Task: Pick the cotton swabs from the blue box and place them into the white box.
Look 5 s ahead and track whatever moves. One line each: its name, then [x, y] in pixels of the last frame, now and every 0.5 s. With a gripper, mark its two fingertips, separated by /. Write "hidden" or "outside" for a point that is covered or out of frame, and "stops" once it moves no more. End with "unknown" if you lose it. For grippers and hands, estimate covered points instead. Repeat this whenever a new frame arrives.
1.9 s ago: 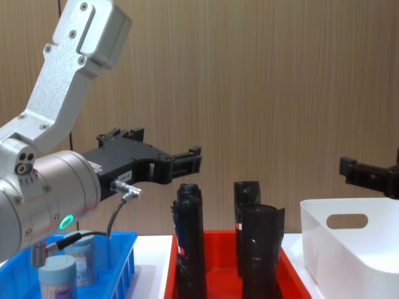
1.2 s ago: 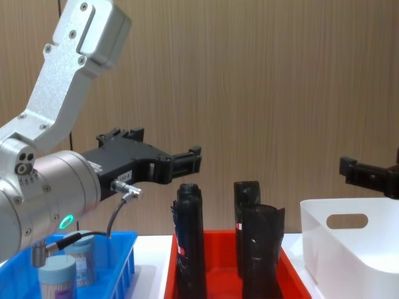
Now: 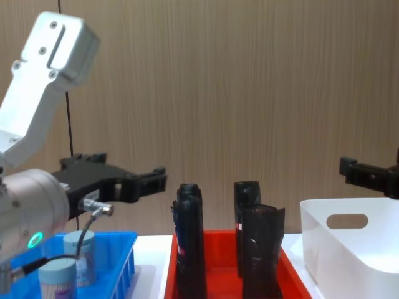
cotton swab jar with light blue lid: [58, 285] [58, 285] [58, 285] [58, 285] [58, 285] [58, 285] [58, 285] [58, 285] [58, 285] [59, 285] [64, 276]
left gripper: [102, 161]/[162, 179] [67, 187]/[130, 200] [45, 212]/[108, 220] [28, 234]/[92, 237] [20, 245]/[82, 246] [23, 250]/[81, 252] [32, 252]/[87, 255] [38, 256]/[87, 260] [42, 260]/[85, 266] [49, 263]/[83, 268] [56, 255]/[85, 259]

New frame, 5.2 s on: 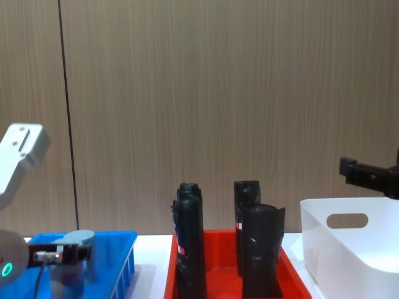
cotton swab jar with light blue lid: [67, 270] [89, 227] [120, 199] [159, 185] [201, 183] [233, 194] [244, 201] [242, 198] [240, 197] stops
left gripper: [58, 249]/[87, 253] [76, 207]/[107, 212] [106, 179]/[135, 184] [145, 163]/[171, 168] [189, 158]/[211, 164] [222, 165]/[242, 175] [234, 169]/[252, 181] [232, 166]/[250, 178] [231, 165]/[248, 177] stops
right gripper: [345, 167]/[398, 157] [345, 167]/[398, 157] [345, 167]/[398, 157] [345, 167]/[398, 157] [345, 167]/[398, 157] [345, 167]/[398, 157] [345, 167]/[398, 157] [345, 167]/[398, 157] [334, 174]/[384, 162] [321, 182]/[366, 168] [308, 191]/[348, 174]

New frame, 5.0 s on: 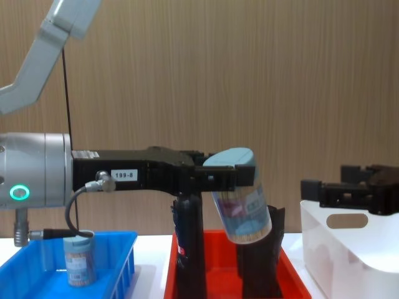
cotton swab jar with light blue lid: [238, 196] [238, 196] [238, 196] [238, 196] [236, 196] [237, 196] [238, 196] [237, 196] [235, 196] [240, 193] [273, 185]
left gripper: [229, 164]/[246, 176] [229, 164]/[246, 176] [229, 164]/[246, 176] [229, 164]/[246, 176] [229, 164]/[246, 176] [229, 164]/[246, 176] [229, 164]/[246, 176] [229, 164]/[246, 176] [224, 163]/[248, 177] [216, 161]/[251, 179] [214, 160]/[251, 179]
right gripper: [308, 191]/[348, 174] [291, 202]/[319, 185] [272, 205]/[298, 188] [254, 212]/[280, 194] [243, 218]/[268, 198] [239, 221]/[266, 198] [236, 227]/[262, 202] [232, 228]/[255, 206] [230, 227]/[245, 211] [235, 223]/[250, 208] [267, 214]/[284, 201]

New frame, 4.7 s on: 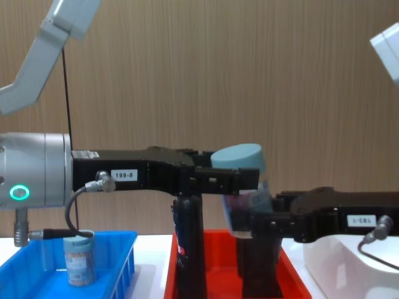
cotton swab jar with light blue lid: [244, 191] [293, 182] [341, 173] [382, 183] hidden hidden hidden hidden hidden hidden hidden
left gripper: [214, 160]/[251, 179] [214, 160]/[251, 179] [214, 160]/[251, 179] [214, 160]/[251, 179] [214, 160]/[251, 179] [212, 160]/[250, 179] [203, 160]/[245, 182] [190, 158]/[238, 181] [174, 151]/[225, 175] [155, 144]/[210, 167] [143, 138]/[199, 161]
right gripper: [239, 221]/[254, 206] [286, 210]/[305, 197] [334, 199]/[356, 189] [376, 205]/[390, 195] [392, 216]/[398, 206] [388, 221]/[398, 208] [368, 214]/[398, 199] [353, 201]/[398, 185] [347, 177]/[398, 165] [345, 167]/[398, 157] [345, 167]/[398, 157]

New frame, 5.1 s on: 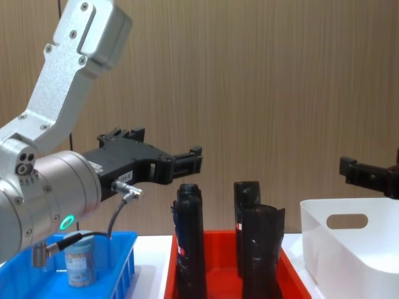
black garbage bag roll: [261, 262] [261, 262] [261, 262] [261, 262] [261, 262] [261, 262] [261, 262] [261, 262] [262, 260] [265, 247] [278, 204]
right gripper: [345, 167]/[398, 157] [343, 168]/[398, 157] [324, 176]/[378, 165] [301, 189]/[352, 178] [275, 206]/[323, 193] [252, 221]/[300, 207] [241, 227]/[285, 212] [236, 229]/[278, 213] [239, 226]/[268, 214] [245, 212]/[266, 203] [261, 170]/[283, 162]

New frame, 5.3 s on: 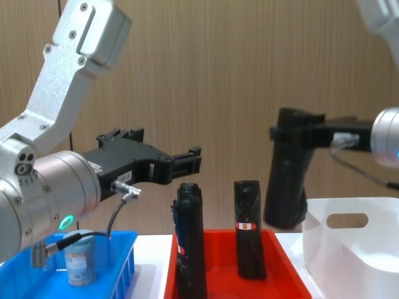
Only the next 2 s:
black garbage bag roll: [292, 168] [333, 127] [367, 143] [379, 183] [373, 241]
right gripper: [275, 134]/[298, 126] [318, 92]/[343, 85] [352, 109]/[378, 103] [362, 143]/[395, 137] [358, 155]/[398, 148]

